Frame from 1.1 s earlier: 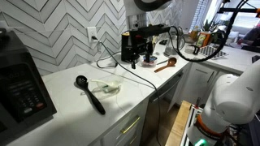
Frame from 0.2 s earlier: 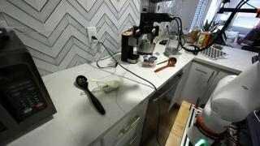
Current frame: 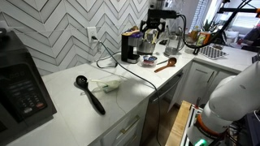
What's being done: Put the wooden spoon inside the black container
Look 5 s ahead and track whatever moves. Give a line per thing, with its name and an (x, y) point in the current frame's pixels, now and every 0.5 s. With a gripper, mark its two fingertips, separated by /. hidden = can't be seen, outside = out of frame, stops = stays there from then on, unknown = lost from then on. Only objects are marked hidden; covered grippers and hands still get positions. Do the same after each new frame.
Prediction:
gripper: (157, 38)/(145, 38) (161, 36)/(149, 35) (168, 35)/(156, 34) (184, 39)/(173, 38) (189, 44)/(178, 43) (186, 50)/(175, 49) (188, 61)/(177, 60) (187, 65)/(177, 63) (177, 69)/(168, 66) (173, 69)/(165, 65) (170, 67)/(163, 64)

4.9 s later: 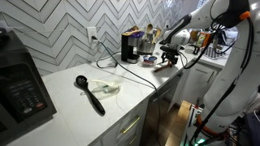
brown wooden spoon: (166, 65) (166, 65) (166, 65) (167, 61) (172, 46) (168, 33) (162, 26) (159, 22) (160, 23) (157, 30) (154, 37)
gripper: (171, 68)/(163, 64) (170, 69)/(163, 65) (169, 68)/(165, 66) (171, 65)/(169, 64) (179, 46)/(176, 45) (173, 25)/(169, 25) (168, 22)/(165, 21) (163, 14)/(160, 12) (169, 4)/(166, 3) (164, 16)/(161, 15) (163, 27)/(161, 26)

